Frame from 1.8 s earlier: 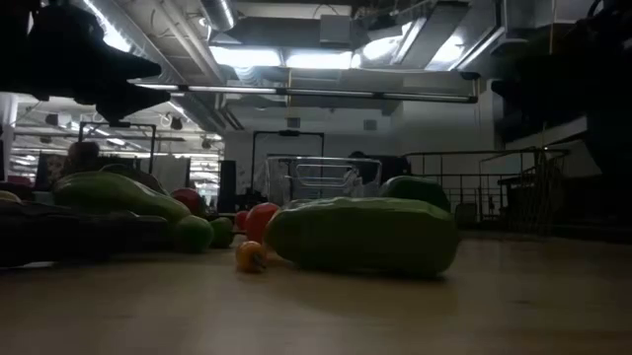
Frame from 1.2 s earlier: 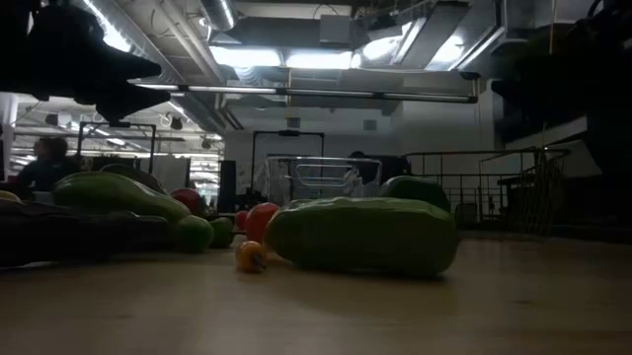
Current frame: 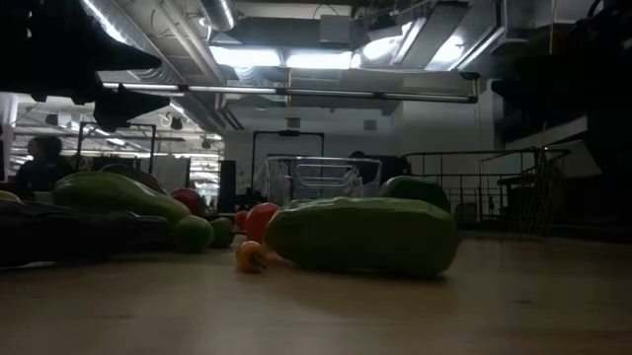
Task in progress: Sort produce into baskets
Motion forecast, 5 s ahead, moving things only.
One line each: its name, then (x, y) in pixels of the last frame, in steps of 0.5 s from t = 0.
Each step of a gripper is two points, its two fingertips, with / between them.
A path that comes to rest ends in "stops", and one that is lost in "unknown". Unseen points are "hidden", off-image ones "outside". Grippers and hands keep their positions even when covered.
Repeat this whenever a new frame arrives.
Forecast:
red bell pepper: (266, 224) (266, 224) (266, 224) (266, 224) (266, 224) (266, 224) (266, 224) (260, 224) (253, 225) (246, 226) (238, 227)
robot's left gripper: (170, 98)/(161, 60) (166, 41)/outside (204, 38)/outside (244, 81)/(270, 32) (234, 170)/(283, 127) (230, 219)/(286, 185) (242, 236)/(290, 209) (254, 229)/(278, 216) (256, 228)/(275, 217) (253, 230)/(277, 216) (247, 251)/(274, 239)

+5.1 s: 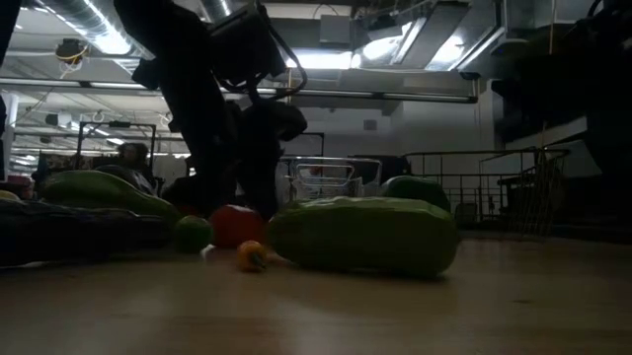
red bell pepper: (237, 227) (275, 183) (372, 82) (411, 112) (450, 157) (490, 224) stops
robot's left gripper: (247, 251)/(271, 240) (293, 195)/(307, 182) (384, 85)/(394, 68) (433, 83)/(444, 72) (431, 119)/(450, 104) (418, 80)/(437, 63) (369, 29)/(379, 17) (312, 14)/(314, 9) (264, 35)/(265, 31) (243, 48)/(244, 45) (244, 47)/(245, 44)

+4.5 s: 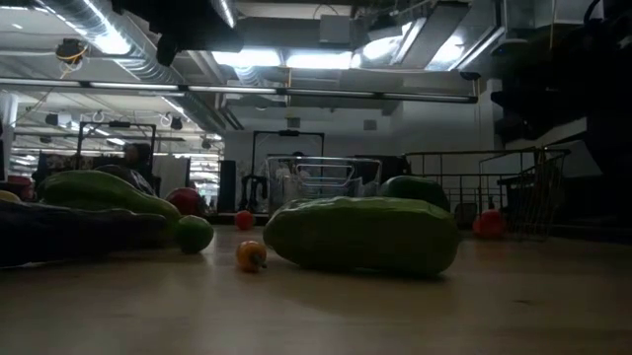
green bell pepper: (414, 207) (414, 207) (414, 207) (414, 207) (414, 207) (414, 207) (414, 207) (417, 207) (432, 204) (495, 211) (512, 214)
robot's left gripper: (243, 48)/(244, 45) (244, 47)/(245, 44) (244, 47)/(245, 44) (243, 47)/(245, 45) (243, 49)/(244, 47) (240, 55)/(241, 53) (240, 56)/(241, 53) (239, 56)/(240, 54) (238, 59)/(239, 57) stops
robot's right gripper: (511, 80)/(492, 102) (524, 69)/(491, 101) (524, 64)/(490, 107) (522, 16)/(490, 68) (465, 17)/(458, 71) (415, 86)/(448, 125) (395, 152)/(443, 178) (383, 164)/(431, 185) (379, 200)/(430, 216) (387, 205)/(437, 222) (388, 142)/(429, 172)

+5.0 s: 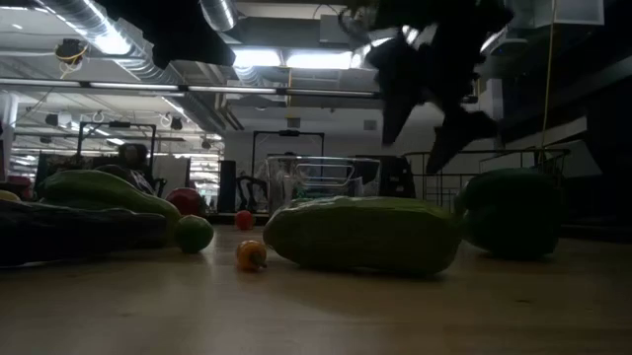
red bell pepper: hidden hidden hidden hidden hidden hidden (490, 224) (490, 224) (490, 224) (508, 225) (508, 225)
green bell pepper: (512, 214) (503, 212) (502, 212) (512, 214) (512, 214) (503, 188) (490, 164) (469, 148) (453, 137) (454, 209) (450, 212)
robot's left gripper: (236, 63)/(237, 61) (236, 63)/(237, 61) (236, 63)/(237, 61) (236, 63)/(237, 61) (236, 63)/(237, 61) (236, 63)/(237, 61) (236, 63)/(237, 61) (236, 63)/(237, 61) (236, 63)/(237, 61) (236, 62)/(237, 60) (236, 76)/(242, 69)
robot's right gripper: (388, 142)/(429, 172) (464, 134)/(473, 160) (489, 153)/(487, 170) (506, 195)/(500, 198) (508, 199)/(503, 201) (492, 183)/(489, 188) (479, 128)/(475, 135) (446, 112)/(446, 107) (446, 129)/(450, 122) (444, 131)/(449, 125) (434, 132)/(442, 125)

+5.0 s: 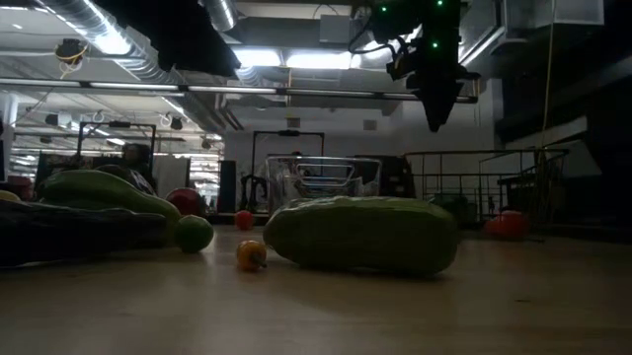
dark red pomegranate: (186, 206) (186, 206) (186, 206) (186, 206) (186, 206) (186, 206) (188, 201) (193, 194) (198, 186) (242, 166) (295, 143)
robot's left gripper: (236, 76)/(242, 69) (203, 123)/(224, 116) (184, 176)/(207, 173) (182, 186)/(205, 184) (181, 185)/(204, 184) (179, 183)/(200, 190) (185, 190)/(193, 201) (186, 205)/(195, 215) (195, 193)/(207, 197) (258, 115)/(270, 101) (303, 137)/(316, 124)
robot's right gripper: (434, 132)/(442, 125) (431, 132)/(440, 125) (431, 132)/(440, 125) (431, 132)/(440, 125) (402, 128)/(415, 124) (366, 114)/(383, 114) (358, 109)/(376, 109) stops

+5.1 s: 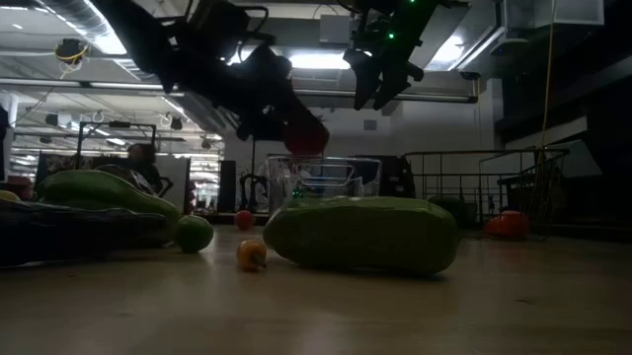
dark red pomegranate: (306, 138) (303, 169) (300, 201) (299, 207) stops
small red strawberry: (244, 220) (244, 220) (244, 220) (244, 220) (244, 220) (244, 220) (254, 200) (266, 175) (278, 150) hidden hidden
robot's left gripper: (304, 139)/(319, 127) (300, 138)/(316, 125) (255, 138)/(269, 133) (233, 200)/(245, 204) (240, 223)/(250, 229) (242, 225)/(248, 228) (247, 207)/(251, 209) (260, 151)/(266, 147) (284, 148)/(289, 141) (282, 159)/(290, 150) (283, 159)/(290, 150)
robot's right gripper: (358, 109)/(376, 109) (358, 109)/(376, 109) (358, 109)/(375, 110) (358, 109)/(375, 110) (357, 109)/(375, 109) (359, 112)/(374, 116) (358, 108)/(369, 114) (346, 94)/(354, 103) (329, 125)/(337, 131) (330, 153)/(337, 155) (326, 157)/(340, 161)

